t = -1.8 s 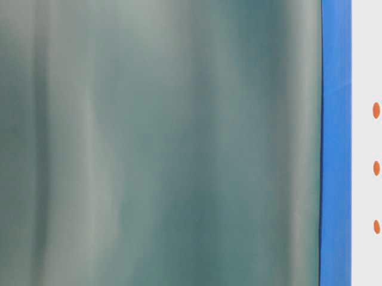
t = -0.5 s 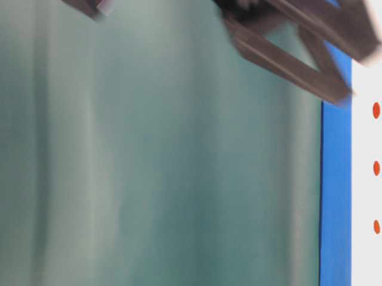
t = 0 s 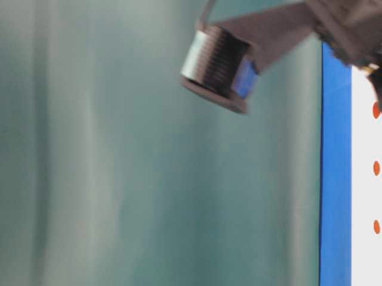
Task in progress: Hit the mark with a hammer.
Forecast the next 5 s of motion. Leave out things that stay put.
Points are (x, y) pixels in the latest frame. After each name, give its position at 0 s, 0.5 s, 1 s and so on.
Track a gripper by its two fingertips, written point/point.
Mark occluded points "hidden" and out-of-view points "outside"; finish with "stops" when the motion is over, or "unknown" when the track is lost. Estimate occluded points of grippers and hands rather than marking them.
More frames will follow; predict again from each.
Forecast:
wooden mallet: hidden hidden hidden hidden (306, 224) (276, 198) (215, 211) (163, 214) stops
robot's right gripper: outside outside outside outside (299, 165)/(298, 164) (273, 167)/(271, 165) (219, 181)/(215, 180) (171, 192)/(162, 192) (168, 191)/(158, 191) stops

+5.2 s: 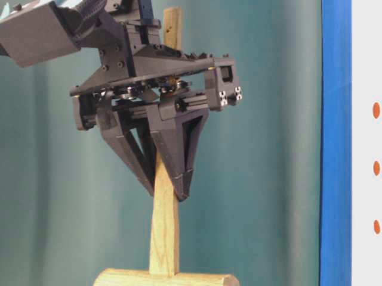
wooden mallet: (165, 215) (166, 214) (174, 212) (187, 214) (201, 216) (217, 218) (233, 220) (237, 220) (237, 221) (238, 216) (248, 183)
robot's left gripper: outside (141, 253)/(99, 270) (132, 258)/(108, 267) (139, 258)/(115, 266) (153, 259)/(133, 267) (163, 265)/(164, 279) (163, 265)/(164, 280) (162, 266)/(163, 282) (162, 267)/(163, 283) (155, 265)/outside outside
robot's right gripper: (170, 192)/(160, 191) (171, 191)/(161, 191) (176, 190)/(166, 190) (184, 188)/(174, 188) (226, 185)/(172, 186) (232, 182)/(203, 179) (264, 187)/(238, 178) (254, 182)/(252, 181) (254, 182)/(251, 181) (253, 180)/(250, 179) (250, 135)/(248, 135)

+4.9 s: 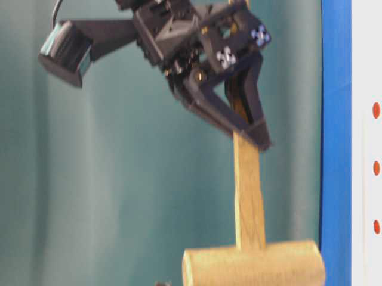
wooden mallet: (249, 191) (242, 143) (239, 145) (237, 147) (238, 172) (311, 173) (288, 153) (235, 125) (273, 115) (253, 98) (251, 83)
robot's right gripper: (250, 148)/(248, 147) (244, 87)/(242, 87) (232, 91)/(231, 90) (234, 93)/(233, 92) (239, 135)/(238, 134) (349, 128)/(346, 126) (280, 120)/(279, 118) (223, 72)/(223, 72) (328, 61)/(326, 61) (278, 56)/(277, 56) (223, 6)/(223, 7)

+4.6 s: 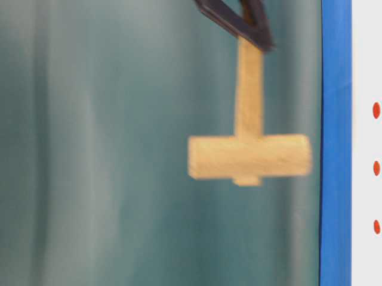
wooden mallet: (249, 94) (251, 81) (253, 67) (254, 54) (256, 99) (257, 144) (259, 188) (259, 188) (259, 188) (259, 190) (255, 198)
robot's left gripper: outside outside outside outside outside outside outside (190, 248)/(197, 271) (206, 234)/(211, 243) (206, 234)/(212, 243) (209, 235)/(214, 244)
robot's right gripper: (254, 45)/(253, 44) (226, 6)/(226, 7) outside (262, 1)/(261, 2) (259, 29)/(259, 29) (264, 133)/(262, 132) (263, 140)/(261, 139) (262, 140)/(261, 139) (262, 140)/(261, 139) (264, 139)/(263, 139) (263, 143)/(255, 138)

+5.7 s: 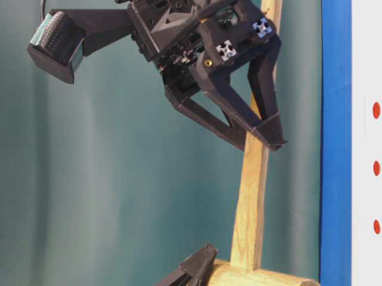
wooden mallet: (250, 209) (253, 212) (255, 214) (258, 216) (262, 212) (272, 173) (286, 134) (286, 134) (332, 134) (370, 180) hidden
robot's left gripper: (208, 254)/(180, 251) (217, 258)/(185, 252) (217, 260)/(184, 254) (220, 262)/(187, 257) (228, 264)/(170, 256) outside outside outside outside outside outside
robot's right gripper: (264, 146)/(240, 142) (269, 149)/(240, 145) (268, 161)/(262, 160) (272, 160)/(266, 159) (272, 160)/(266, 159) (277, 105)/(272, 105) (273, 64)/(270, 65) (272, 65)/(269, 65) (315, 25)/(312, 29) (367, 64)/(361, 66) outside

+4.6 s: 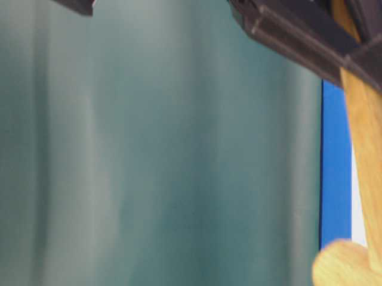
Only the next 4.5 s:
robot's right gripper: (369, 84)/(362, 85) outside outside outside outside outside outside (298, 139)/(281, 131) (238, 110)/(240, 104) outside/(162, 9)

